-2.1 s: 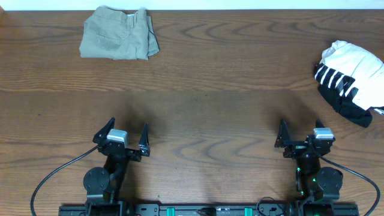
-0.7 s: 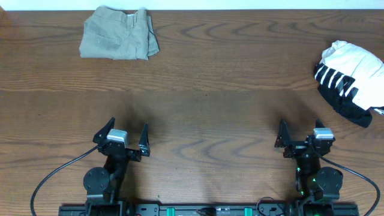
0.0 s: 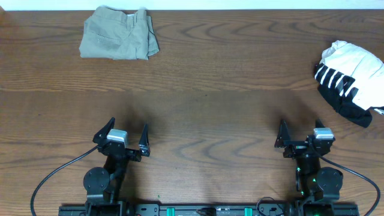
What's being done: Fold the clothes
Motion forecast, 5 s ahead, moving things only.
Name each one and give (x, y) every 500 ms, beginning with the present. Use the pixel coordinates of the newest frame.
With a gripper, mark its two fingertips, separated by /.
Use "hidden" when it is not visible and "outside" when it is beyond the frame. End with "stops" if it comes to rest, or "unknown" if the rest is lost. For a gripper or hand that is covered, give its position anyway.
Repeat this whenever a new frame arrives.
white T-shirt with black print: (354, 73) (354, 73) (354, 73) (354, 73) (354, 73) (354, 73) (356, 70) (316, 76) (237, 101) (223, 108) (223, 108)
robot's right gripper: (282, 119)/(314, 119) (262, 130)/(284, 115) (293, 104)/(325, 105) (339, 67)/(371, 84) (377, 74)/outside (361, 78)/(377, 93) (371, 81)/(371, 81) (316, 58)/(316, 58) (217, 85)/(228, 84) (237, 92)/(257, 93) (262, 116)/(281, 122)

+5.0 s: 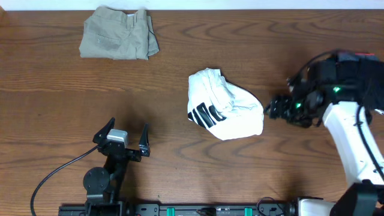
white T-shirt with black print: (223, 108) (223, 108) (223, 108) (222, 108) (216, 103) (209, 98) (206, 98) (224, 93) (263, 103) (252, 108) (241, 112)
robot's right gripper: (263, 114)/(283, 120) (254, 128)/(269, 132) (250, 130)/(261, 133) (245, 129)/(253, 131) (245, 121)/(245, 121) (215, 99)/(215, 99) (187, 94)/(187, 94) (240, 66)/(240, 66) (300, 59)/(300, 59) (207, 56)/(207, 56) (173, 82)/(186, 79)

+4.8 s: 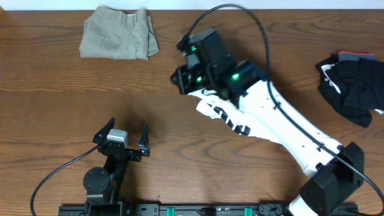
robot's left gripper: (115, 120)/(146, 126) (115, 120)/(146, 126) (115, 120)/(146, 126) (115, 120)/(146, 126) (140, 120)/(167, 141) (132, 115)/(161, 137) (142, 125)/(166, 135) (153, 124)/(185, 132) (198, 131)/(229, 127) (223, 127)/(250, 119) (230, 127)/(249, 119)
robot's right gripper: (169, 81)/(174, 79) (239, 71)/(273, 73) (281, 105)/(315, 118) (274, 121)/(306, 135) (274, 123)/(306, 137) (274, 123)/(306, 137) (276, 122)/(308, 136) (278, 117)/(309, 133) (299, 114)/(326, 136) (305, 115)/(332, 138) (304, 116)/(331, 139)

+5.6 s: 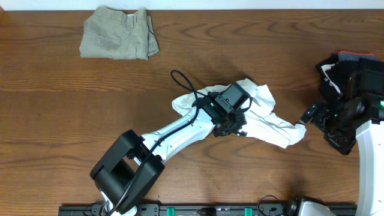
white T-shirt with black print: (240, 112) (219, 117) (198, 123) (184, 127) (181, 128) (180, 128) (180, 128) (180, 128) (181, 126) (185, 119) (188, 110)
robot's left gripper: (236, 126)/(239, 124) (221, 119)/(222, 119) (149, 115)/(150, 114) (120, 130)/(140, 116) (144, 163)/(167, 152) (162, 185)/(182, 171) (161, 181)/(179, 166) (164, 180)/(181, 167) (175, 174)/(176, 173) (183, 133)/(184, 133) (166, 100)/(167, 100)
robot's right gripper: (302, 120)/(329, 142) (299, 124)/(326, 145) (275, 127)/(298, 145) (253, 124)/(277, 138) (248, 121)/(271, 134) (248, 118)/(270, 132) (248, 120)/(270, 134) (248, 120)/(271, 134) (248, 120)/(271, 133) (244, 115)/(266, 129) (216, 109)/(237, 121)

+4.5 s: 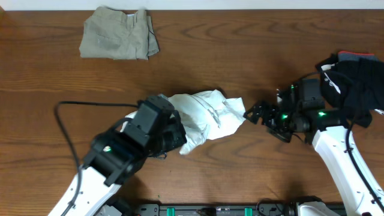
white T-shirt with black print: (185, 119) (188, 110) (182, 115) (170, 120) (156, 100) (156, 90) (159, 85) (161, 88) (163, 91) (156, 93) (150, 92)
robot's left gripper: (183, 133)/(184, 133) (166, 100)/(167, 100) (150, 90)/(151, 90) (122, 81)/(123, 81) (126, 30)/(127, 29) (122, 9)/(123, 9) (122, 16)/(123, 15) (139, 37)/(140, 36) (144, 38)/(145, 38) (141, 43)/(142, 43) (56, 58)/(57, 57)
robot's right gripper: (244, 115)/(266, 129) (216, 109)/(237, 121) (192, 102)/(210, 114) (195, 107)/(216, 114) (186, 135)/(210, 123) (165, 137)/(191, 119) (152, 132)/(177, 119) (158, 121)/(182, 110) (153, 124)/(175, 115) (175, 115)/(175, 115) (244, 86)/(244, 86)

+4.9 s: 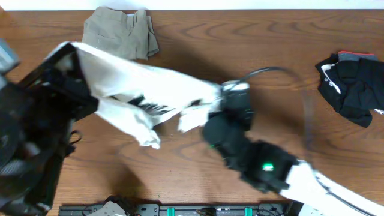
white T-shirt with black print: (140, 91) (189, 96) (202, 98) (171, 109) (123, 121) (125, 120) (127, 118) (139, 118) (157, 119) (158, 120) (158, 122)
robot's left gripper: (68, 53)/(69, 52) (73, 61)/(74, 60) (92, 62)/(93, 61) (61, 63)/(62, 63) (70, 64)/(71, 63) (86, 66)/(87, 65) (121, 76)/(122, 76) (157, 102)/(158, 102) (192, 146)/(193, 147) (200, 150)/(201, 151) (198, 146)/(199, 147)
robot's right gripper: (224, 92)/(224, 92) (278, 83)/(283, 84) (288, 82)/(299, 86) (319, 80)/(335, 90) (267, 81)/(284, 88) (182, 90)/(198, 89) (158, 73)/(178, 71) (154, 77)/(171, 77) (159, 76)/(178, 77) (156, 92)/(176, 90) (162, 107)/(181, 103)

